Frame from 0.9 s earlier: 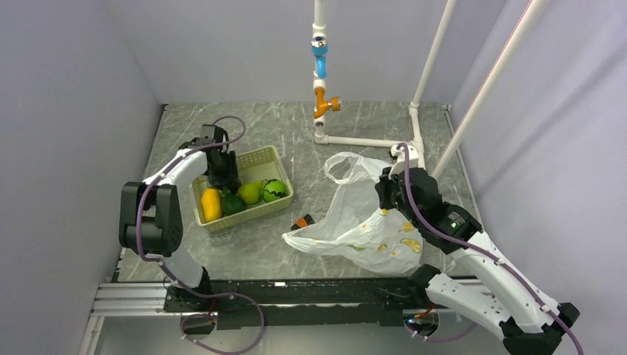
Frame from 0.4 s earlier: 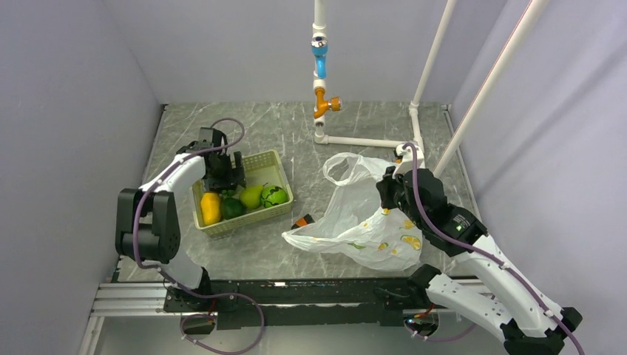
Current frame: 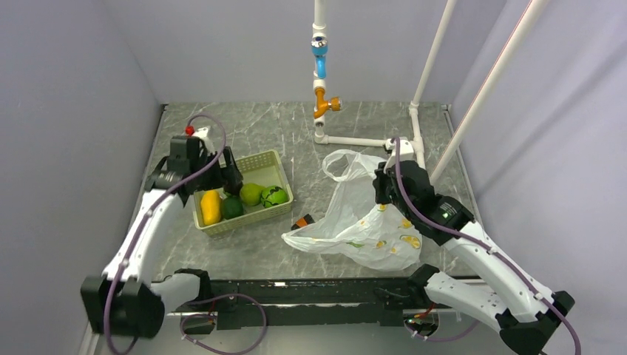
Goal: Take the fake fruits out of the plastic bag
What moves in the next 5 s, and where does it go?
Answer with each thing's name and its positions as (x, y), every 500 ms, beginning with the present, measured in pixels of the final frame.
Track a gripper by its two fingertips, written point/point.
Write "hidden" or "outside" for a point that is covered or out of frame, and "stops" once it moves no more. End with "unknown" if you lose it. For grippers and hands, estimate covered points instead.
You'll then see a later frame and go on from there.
white printed plastic bag: (363, 215) (368, 208) (371, 201) (374, 196) stops
light green fake pear: (252, 194) (251, 187) (251, 182) stops
robot's left gripper: (217, 182)/(242, 177) (202, 195)/(229, 192) (171, 191)/(201, 194) (97, 222)/(138, 234) (67, 238)/(111, 248) (107, 213)/(143, 217) (119, 210)/(153, 211) (119, 209)/(154, 210) (122, 204)/(160, 205) (129, 200)/(165, 200) (133, 198)/(169, 197)
robot's right gripper: (375, 182)/(376, 182) (381, 160)/(388, 161) (382, 149)/(415, 150) (465, 159)/(502, 152) (496, 158)/(533, 164) (475, 161)/(511, 164) (470, 166)/(505, 167) (467, 165)/(502, 166) (459, 165)/(494, 165) stops

